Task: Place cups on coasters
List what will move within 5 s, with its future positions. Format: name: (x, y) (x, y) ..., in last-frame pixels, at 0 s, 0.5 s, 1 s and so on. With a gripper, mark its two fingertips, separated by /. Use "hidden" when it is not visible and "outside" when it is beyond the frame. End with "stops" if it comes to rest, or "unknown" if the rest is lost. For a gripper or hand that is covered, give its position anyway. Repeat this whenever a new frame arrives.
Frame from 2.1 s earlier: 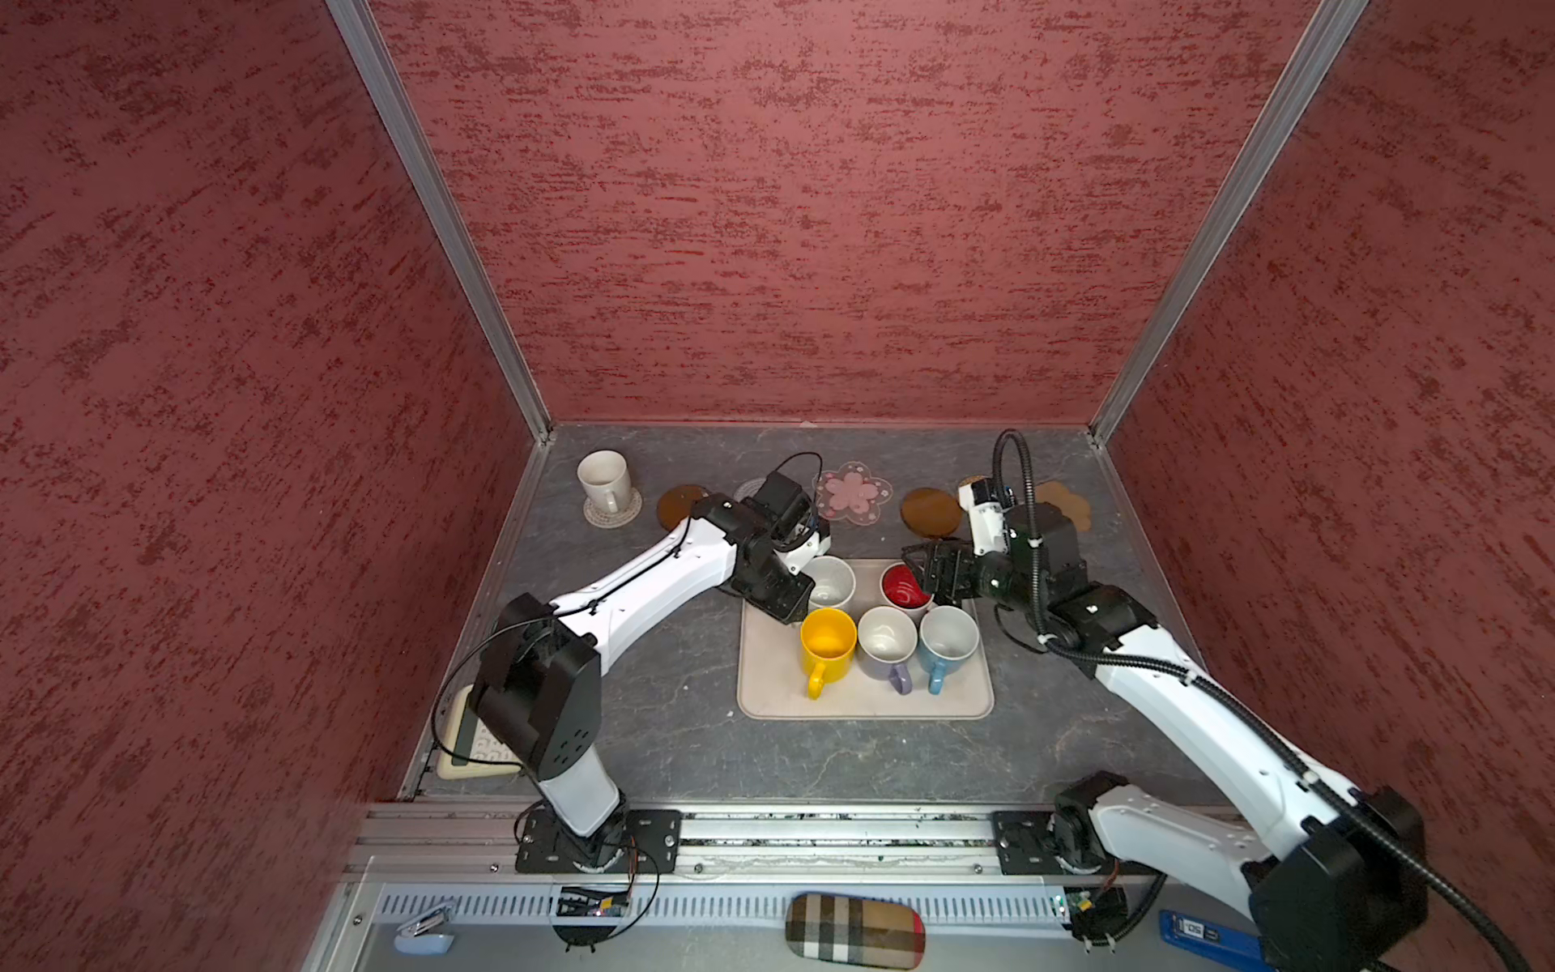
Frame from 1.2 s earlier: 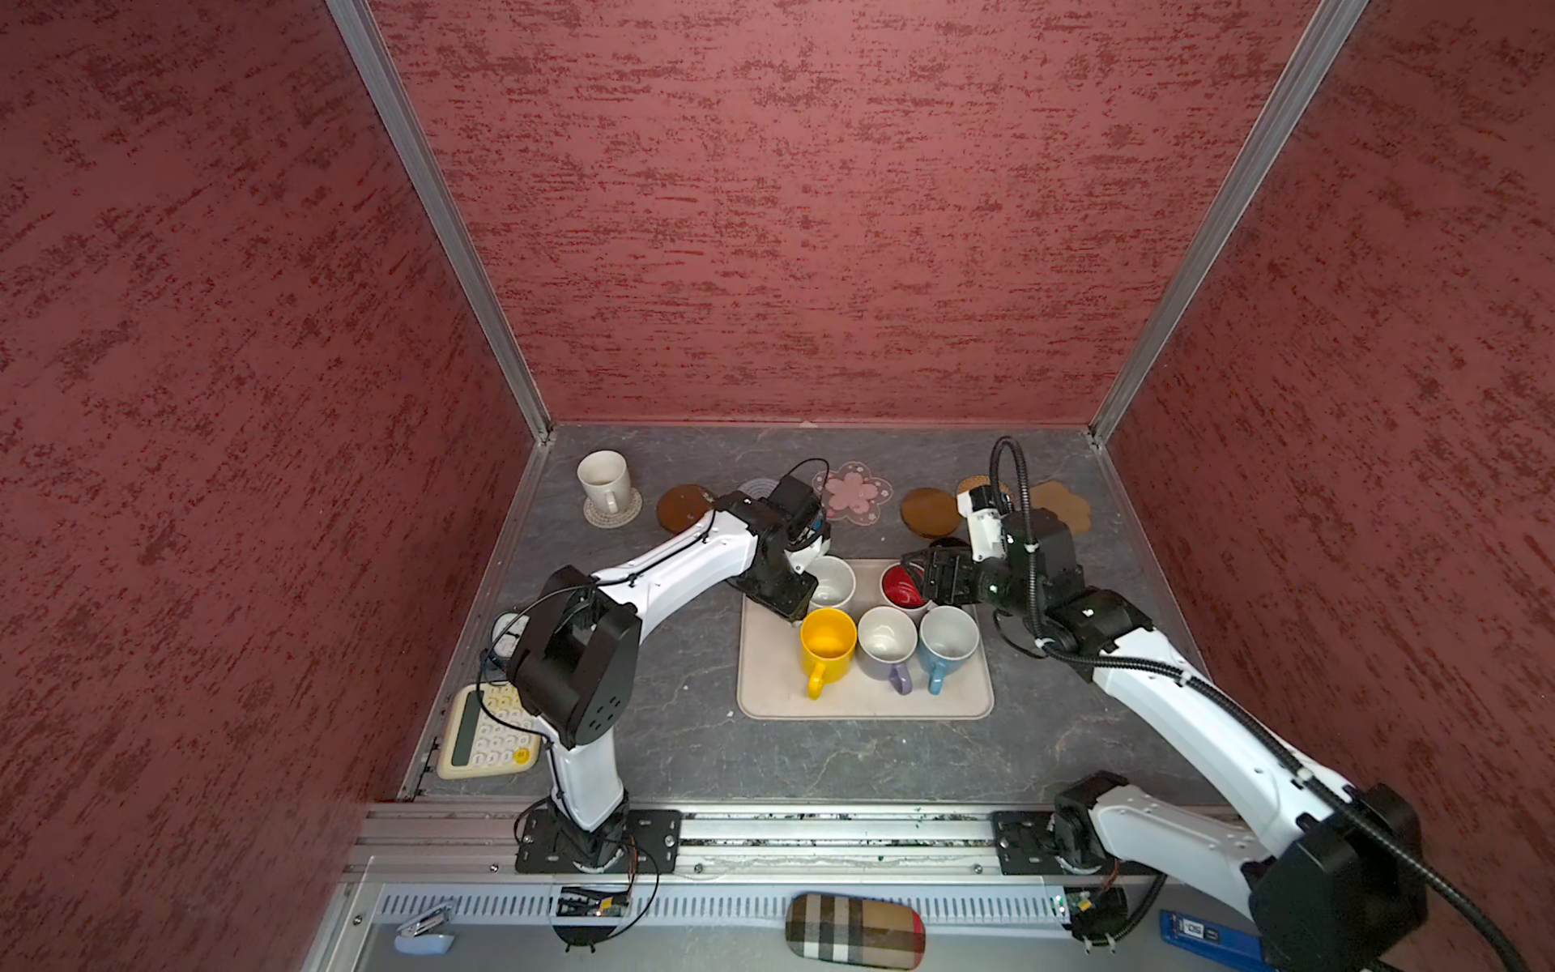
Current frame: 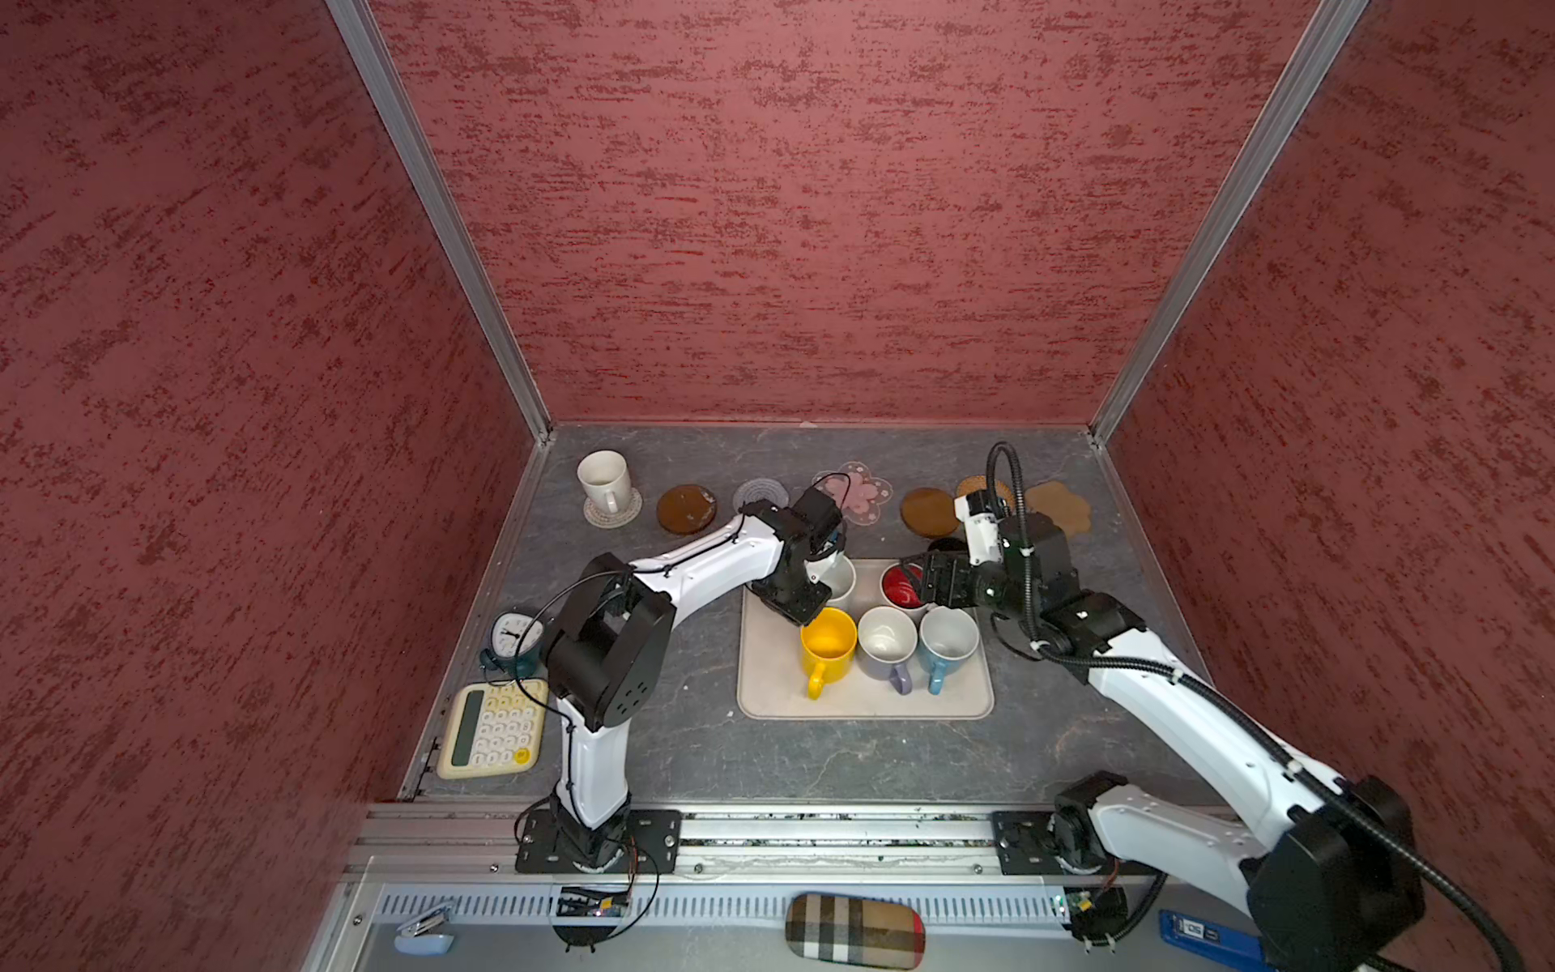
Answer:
white mug: (829, 581) (824, 577) (805, 563) (754, 519) (703, 483) (688, 483) stops
robot's left gripper: (796, 613)/(806, 621) (793, 611)/(802, 617) (775, 594)/(783, 599) (737, 556)/(746, 559) (688, 507)/(698, 507) (678, 508)/(687, 507) (672, 508)/(682, 507) (676, 508)/(686, 506) (678, 510)/(688, 509) (671, 508)/(696, 505) (655, 499)/(703, 492)
robot's right gripper: (900, 564)/(949, 562) (902, 566)/(951, 563) (902, 563)/(950, 560) (898, 557)/(946, 555) (885, 541)/(932, 539) (874, 527)/(920, 525) stops

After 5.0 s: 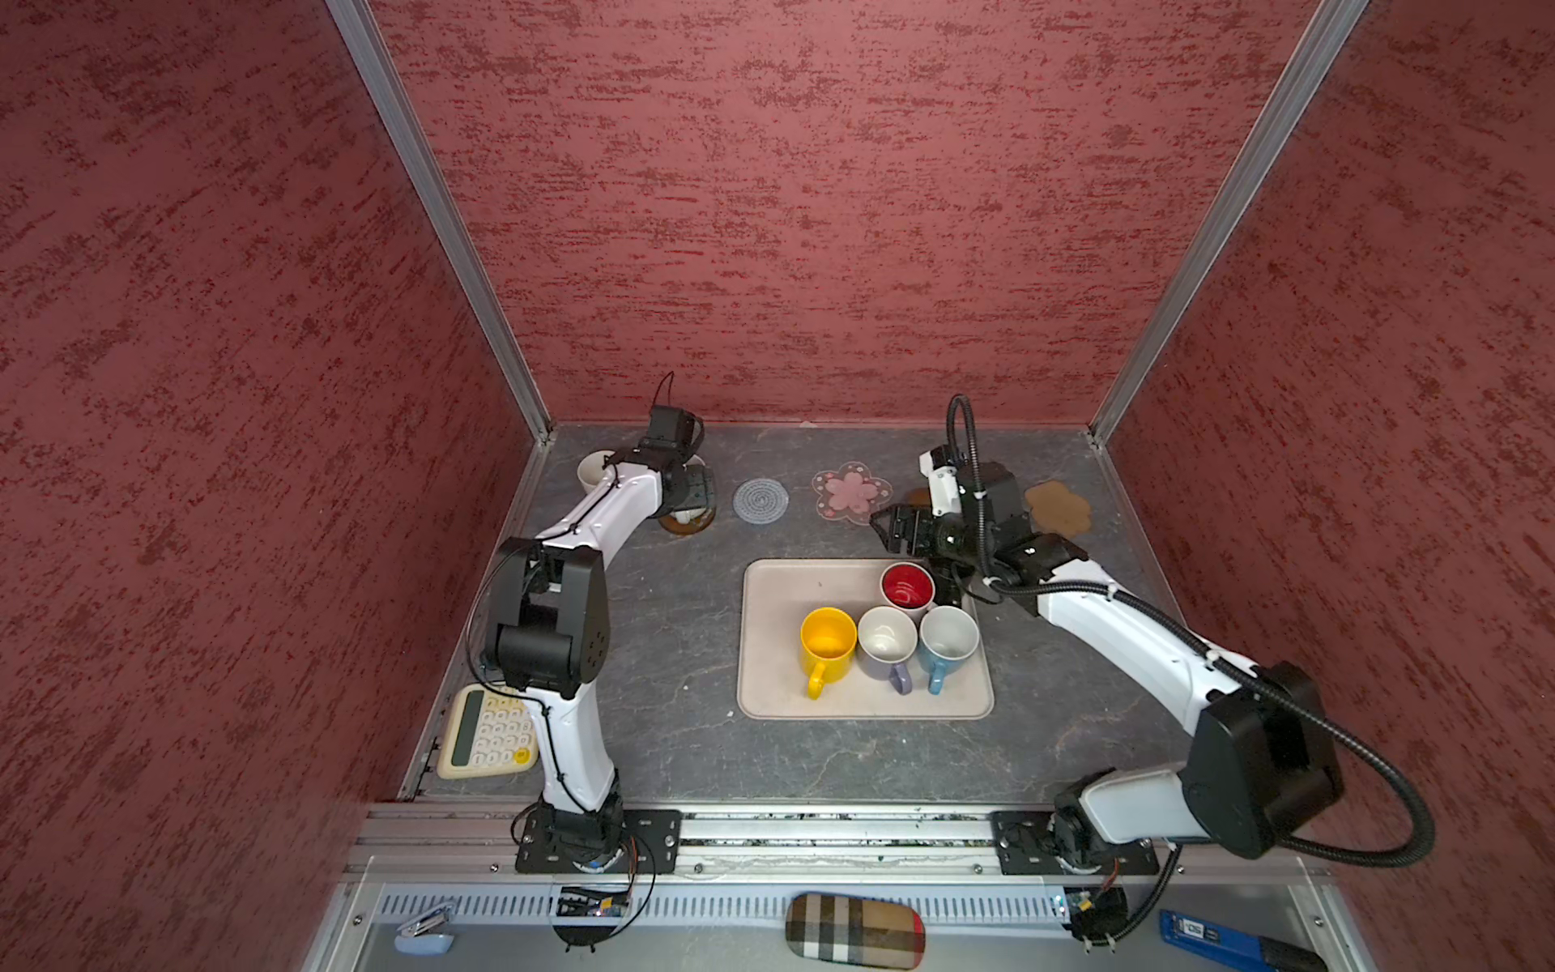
yellow mug: (826, 646) (826, 646) (826, 646) (826, 646) hidden hidden hidden (824, 644) hidden (814, 632) (806, 604)
robot's left gripper: (655, 499)/(703, 492) (666, 480)/(726, 475) (686, 530)/(749, 527) (676, 528)/(740, 523) (672, 524)/(733, 517) (676, 524)/(736, 517) (679, 524)/(737, 517) (679, 524)/(737, 517) (678, 524)/(737, 517) (666, 522)/(726, 514) (636, 501)/(699, 490)
robot's right gripper: (871, 519)/(917, 519) (885, 537)/(930, 539) (825, 635)/(870, 633) (804, 679)/(853, 681) (793, 673)/(840, 676) (808, 676)/(835, 676) (819, 675)/(829, 675) (819, 673)/(834, 671) (822, 671)/(832, 669) (821, 668)/(831, 665) (816, 646)/(826, 643)

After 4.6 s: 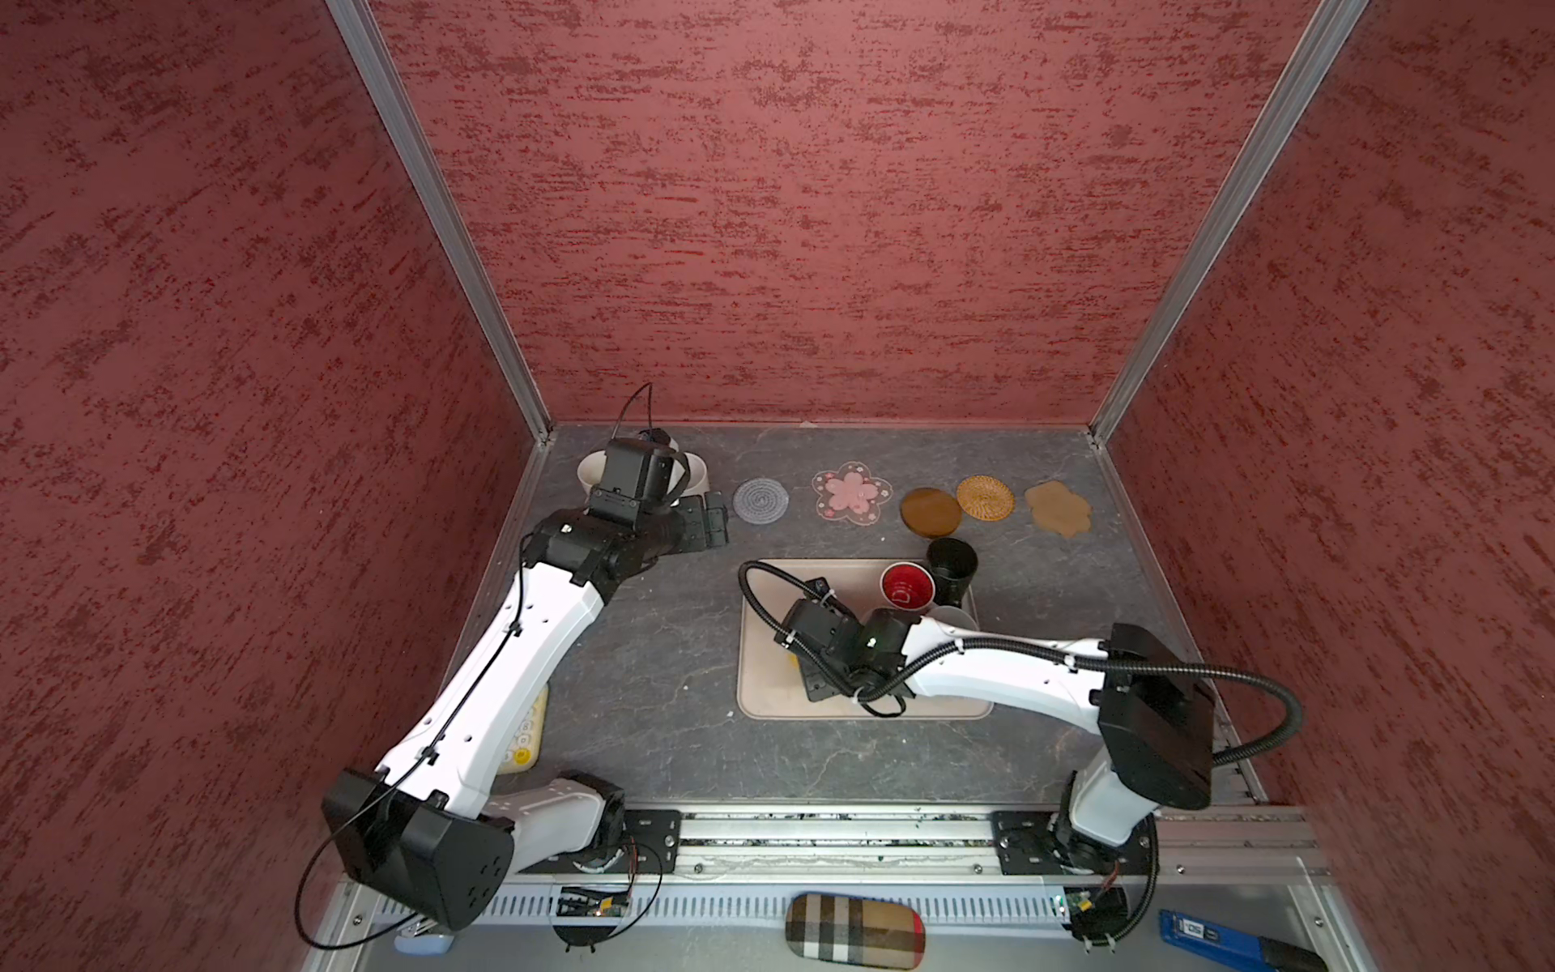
yellow mug: (814, 632) (804, 597) (788, 550) (763, 491) stops
robot's left gripper: (663, 522)/(724, 514) (631, 498)/(694, 487) (635, 501)/(700, 488) (632, 516)/(695, 501) (644, 516)/(706, 503) (659, 520)/(721, 509) (671, 522)/(733, 513) stops
robot's right gripper: (820, 666)/(830, 663) (817, 642)/(827, 638) (799, 571)/(808, 568) (777, 514)/(786, 511) (774, 493)/(782, 490) (775, 498)/(783, 495) (774, 500)/(782, 498) (777, 497)/(786, 494) (769, 485)/(783, 481) (760, 486)/(789, 477) (752, 473)/(792, 461)

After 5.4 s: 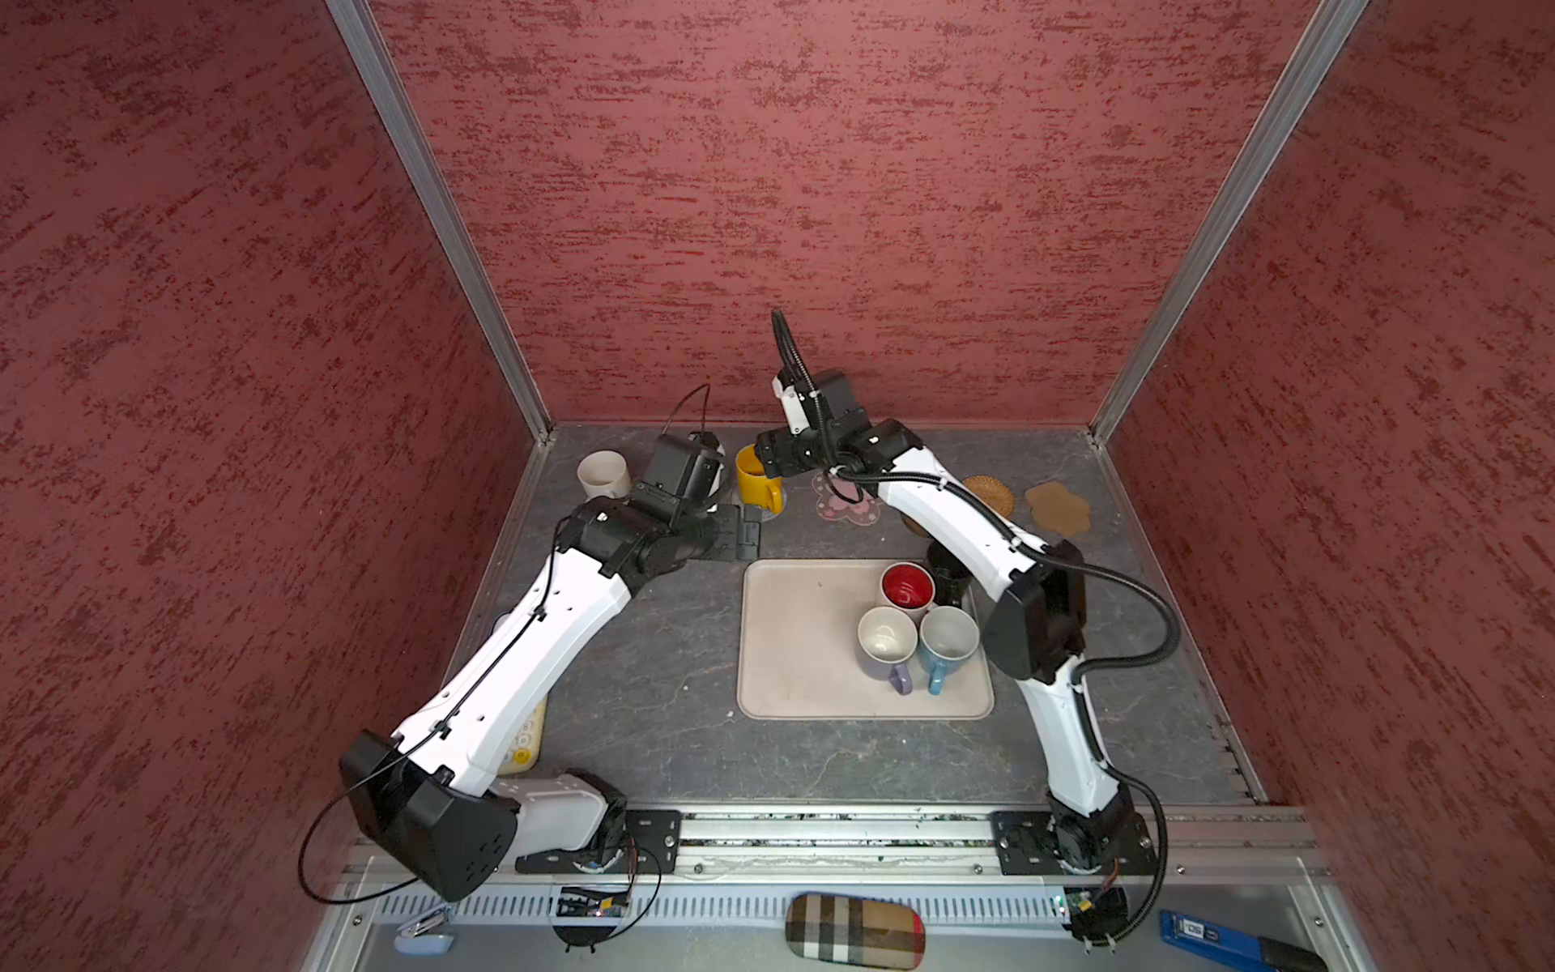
robot's left gripper: (692, 525)/(758, 529) (744, 547)/(800, 554) (792, 554)/(836, 561) (826, 626)/(857, 637) (855, 670)/(899, 684) (867, 673)/(914, 677) (880, 671)/(922, 671) (860, 670)/(895, 669) (853, 665)/(876, 664) (860, 663)/(870, 662) (849, 665)/(858, 665)
robot's right gripper: (764, 446)/(807, 433) (849, 476)/(891, 469) (933, 542)/(976, 543) (951, 585)/(994, 594) (951, 576)/(998, 591) (979, 569)/(1022, 593) (979, 573)/(1020, 596) (975, 572)/(1013, 594) (975, 573)/(1012, 593) (974, 573)/(1011, 593) (963, 570)/(998, 586)

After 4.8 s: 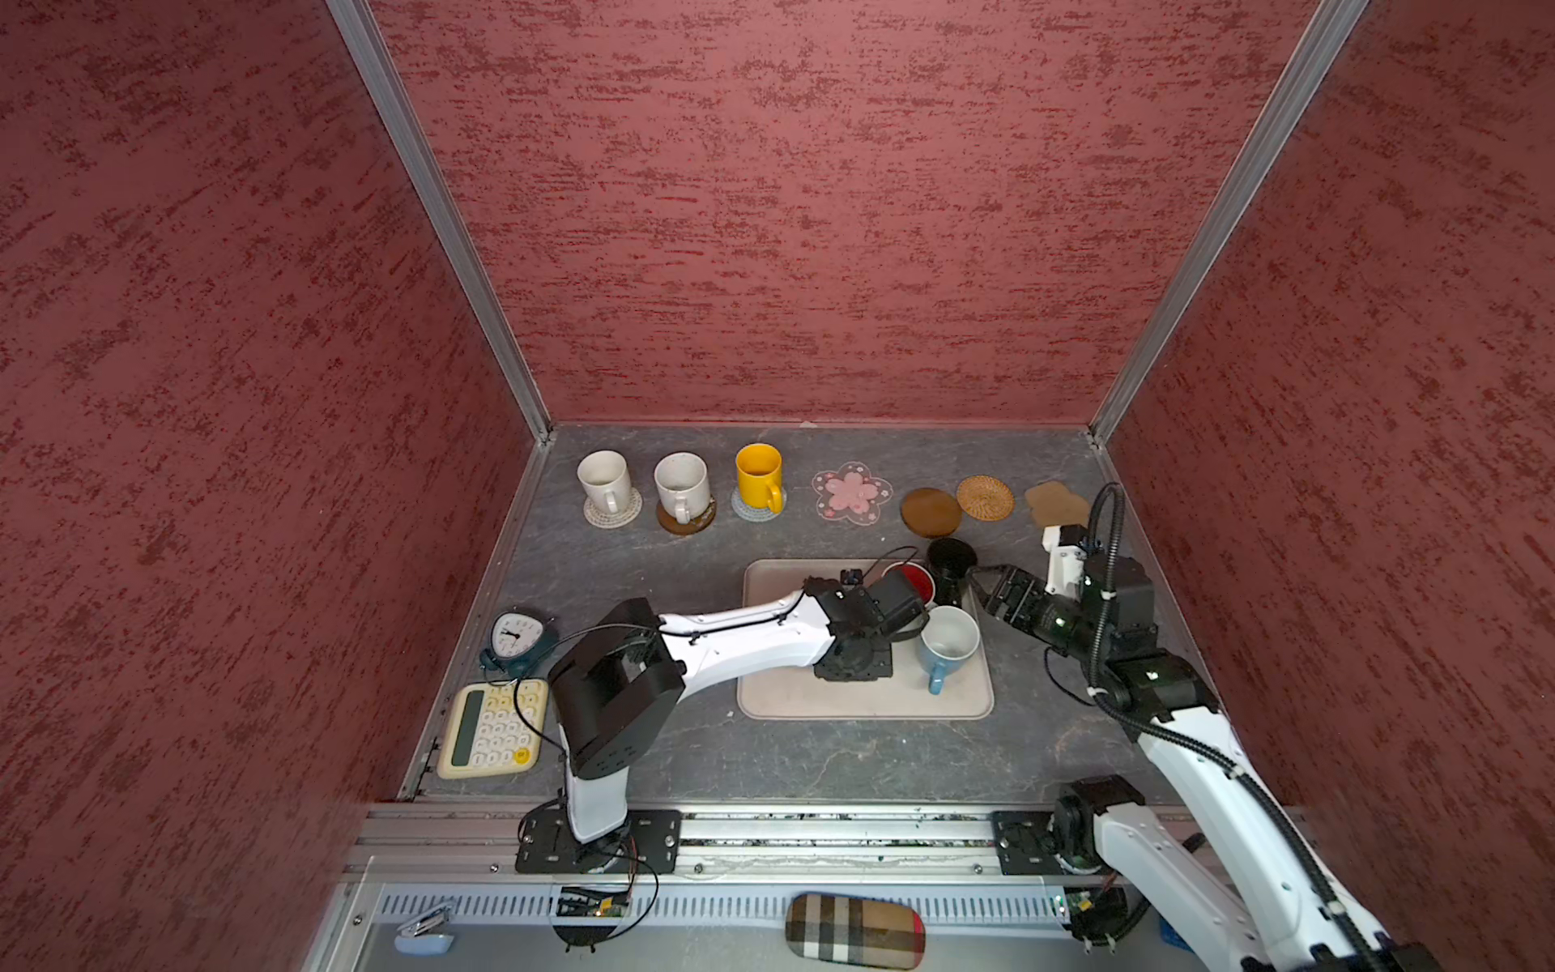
lavender mug with white interior: hidden (843, 573) (821, 503) (842, 478) (849, 474) stops
robot's left gripper: (856, 666)/(866, 665) (826, 621)/(836, 621) (813, 539)/(822, 539) (837, 498)/(845, 499) (841, 501)/(849, 502) (847, 500)/(853, 502) (844, 500)/(851, 501) (844, 495)/(854, 497) (833, 487)/(869, 495) (825, 465)/(874, 477) (804, 462)/(859, 467)
robot's right gripper: (968, 572)/(1004, 591) (963, 566)/(997, 582) (962, 561)/(997, 576) (964, 551)/(1000, 564) (964, 546)/(1002, 560) (964, 548)/(1001, 562) (963, 548)/(1000, 564) (964, 548)/(1002, 563) (965, 550)/(1002, 565) (967, 567)/(1003, 583) (956, 603)/(991, 618)

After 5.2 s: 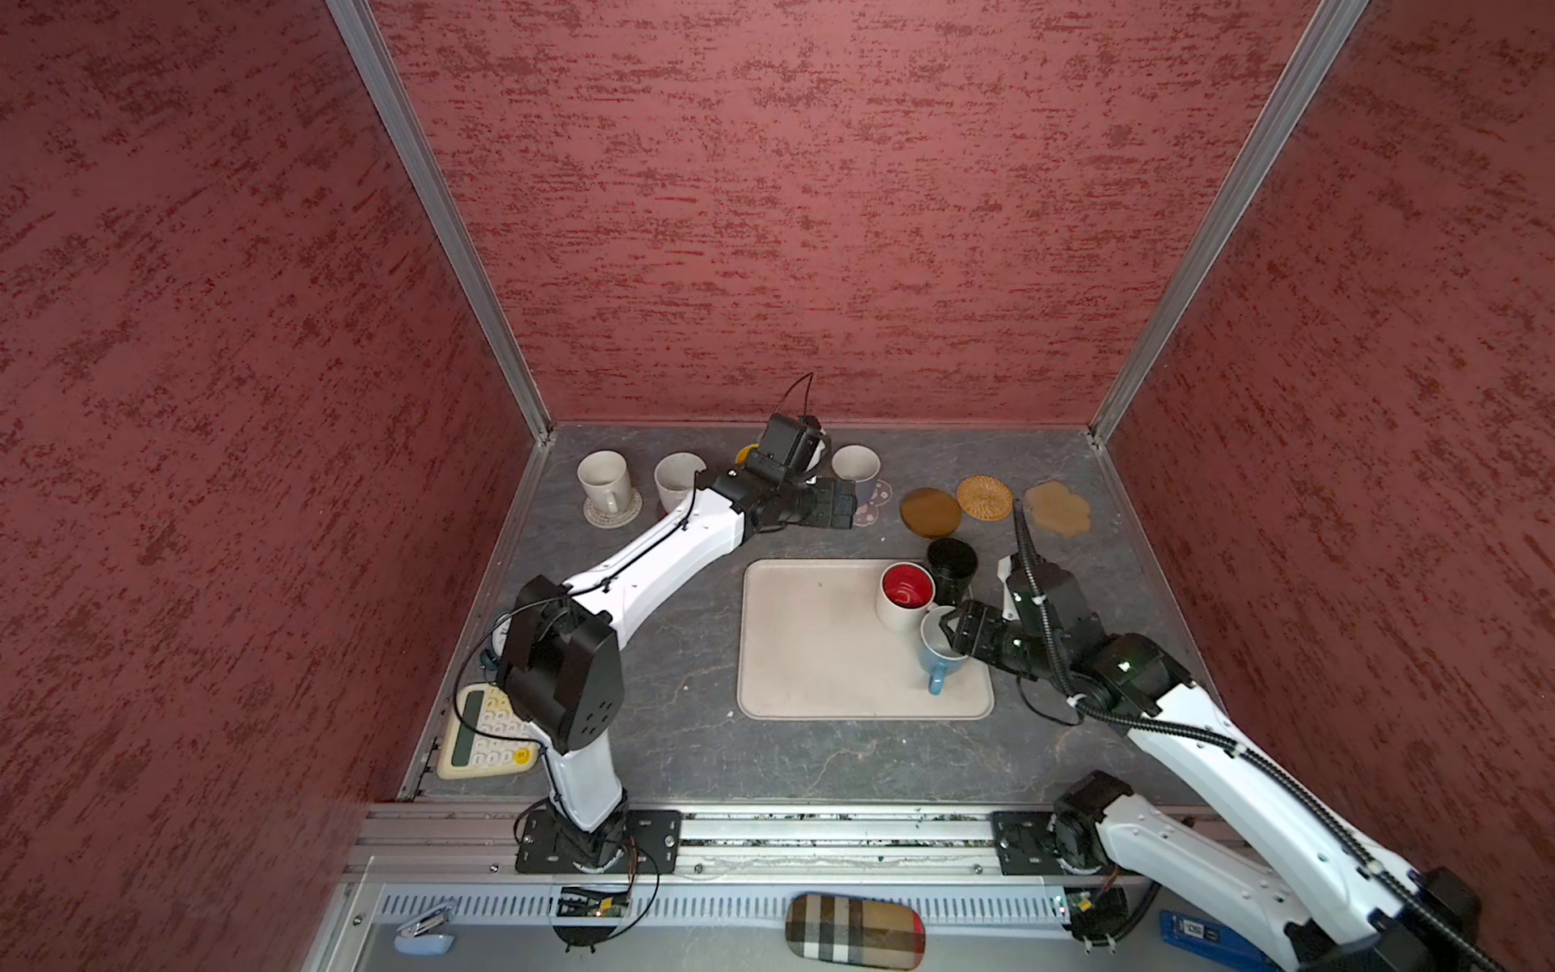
light blue mug with white interior: (948, 644) (948, 644) (948, 644) (948, 644) (948, 643) (948, 642) (949, 639) (952, 626) (957, 592) (932, 531) (930, 482)
robot's left gripper: (797, 499)/(854, 504) (779, 529)/(836, 529) (755, 542)/(815, 543) (737, 563)/(797, 564) (733, 566)/(793, 566) (728, 567)/(788, 567) (723, 564)/(784, 564) (725, 565)/(785, 564) (719, 557)/(780, 555) (704, 541)/(765, 536) (710, 539)/(768, 533)
robot's right gripper: (942, 622)/(983, 637) (935, 662)/(974, 675) (924, 660)/(958, 671) (932, 665)/(951, 670) (936, 668)/(952, 670) (939, 670)/(953, 672) (942, 670)/(952, 672) (946, 661)/(956, 662) (953, 634)/(963, 634) (929, 571)/(940, 570) (932, 513)/(942, 513)

